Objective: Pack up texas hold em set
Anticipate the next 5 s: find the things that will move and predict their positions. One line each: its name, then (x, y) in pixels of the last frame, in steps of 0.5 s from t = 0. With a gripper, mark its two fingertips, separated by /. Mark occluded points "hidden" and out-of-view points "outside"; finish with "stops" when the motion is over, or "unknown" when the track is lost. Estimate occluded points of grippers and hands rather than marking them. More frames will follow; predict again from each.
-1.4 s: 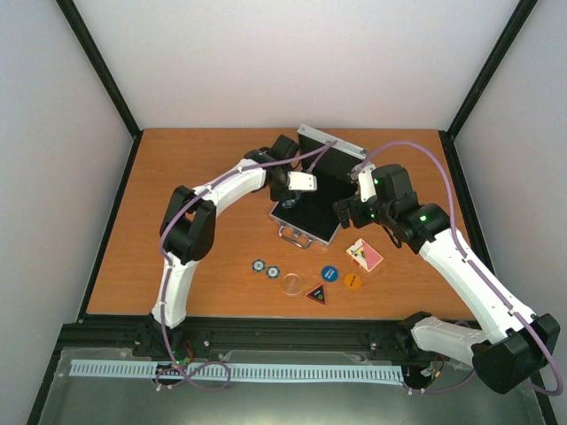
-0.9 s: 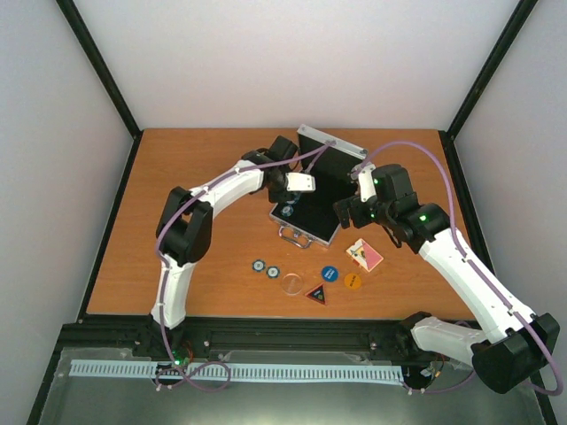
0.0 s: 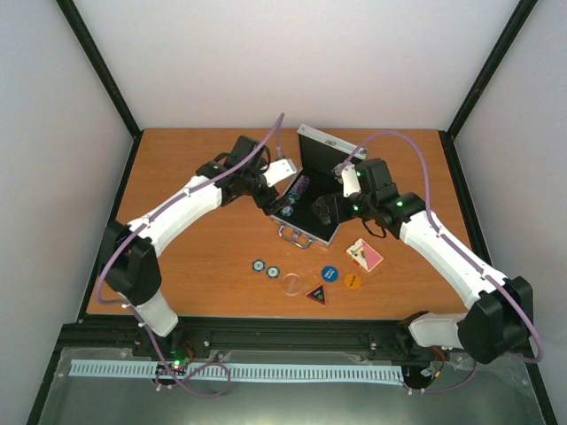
robot's left gripper: (272, 174)/(288, 202) (231, 164)/(260, 181) (199, 176)/(234, 186) (198, 180)/(233, 190) (199, 183)/(233, 193) (200, 186)/(234, 197) (201, 187)/(235, 198) (202, 189)/(235, 200) stops
robot's right gripper: (313, 207)/(341, 200) (295, 205)/(319, 205) (279, 207)/(299, 211) (282, 205)/(299, 206) (287, 215)/(300, 216) (283, 214)/(295, 216) (285, 212)/(293, 214) (287, 210)/(291, 211) (287, 208)/(289, 209) stops

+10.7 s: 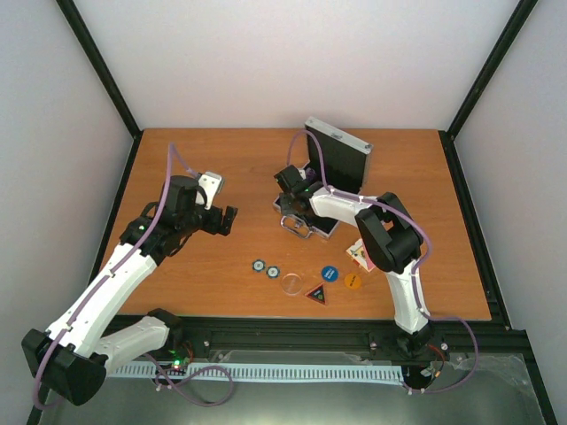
robot's left gripper: (204, 198)/(237, 210) (204, 198)/(237, 210) (204, 198)/(237, 210) (204, 198)/(236, 210) (204, 199)/(236, 211) (204, 199)/(236, 211) (203, 186)/(237, 194) (193, 179)/(229, 186) (189, 179)/(226, 186) stops
robot's right gripper: (293, 202)/(295, 202) (294, 201)/(298, 200) (298, 198)/(304, 197) (302, 196)/(310, 195) (295, 188)/(314, 184) (289, 192)/(310, 186) (274, 220)/(298, 209) (265, 268)/(283, 256) (264, 284)/(281, 271) (267, 280)/(283, 268) (271, 275)/(278, 270)

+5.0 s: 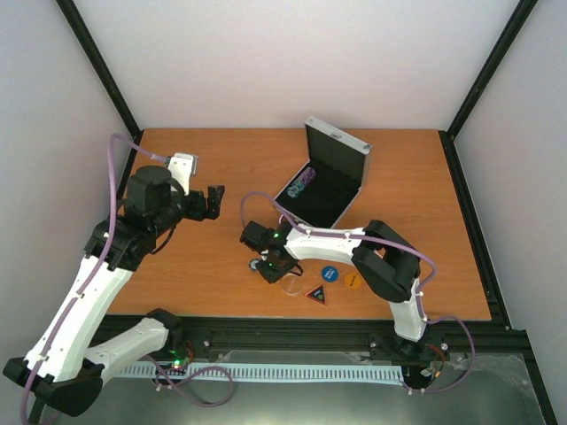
robot's left gripper: (186, 181)/(223, 188) (184, 183)/(221, 190) (182, 183)/(220, 190) (180, 184)/(217, 190) (179, 184)/(216, 190) (178, 184)/(216, 190) (176, 184)/(214, 189) stops
robot's right gripper: (272, 275)/(278, 270) (268, 275)/(282, 263) (265, 277)/(278, 267) (262, 279)/(278, 267) (267, 275)/(276, 268) (267, 269)/(275, 263) (260, 273)/(285, 254) (261, 274)/(285, 257) (266, 273)/(286, 259) (268, 272)/(284, 261) (269, 272)/(281, 264)

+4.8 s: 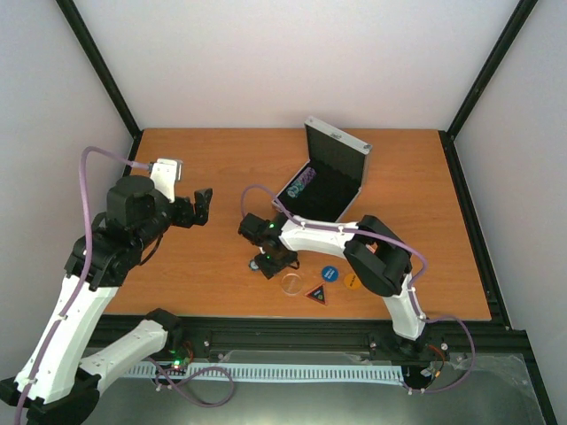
robot's right gripper: (268, 273)/(282, 264) (271, 271)/(281, 264) (270, 265)/(278, 259) (272, 270)/(289, 259) (274, 267)/(285, 260) (275, 266)/(285, 260) (266, 260)/(277, 254) (260, 265)/(284, 250) (292, 255)/(323, 247) (303, 243)/(331, 245) (309, 239)/(330, 244)

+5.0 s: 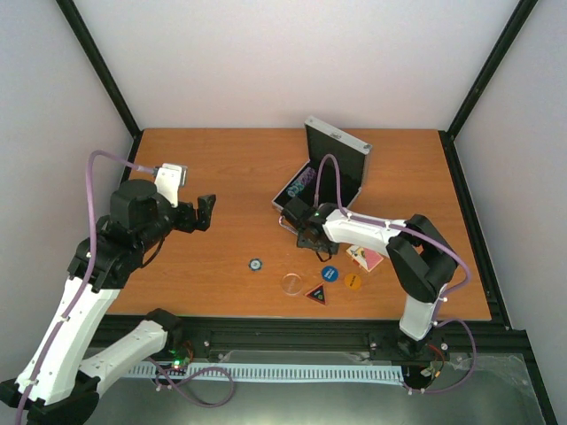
robot's right gripper: (309, 239)/(331, 244) (311, 236)/(332, 243) (314, 235)/(335, 242) (312, 237)/(333, 243) (301, 251)/(323, 255) (295, 247)/(318, 247) (295, 245)/(317, 243) (293, 245)/(315, 242) (300, 249)/(310, 247) (295, 263)/(310, 259) (283, 253)/(314, 242)

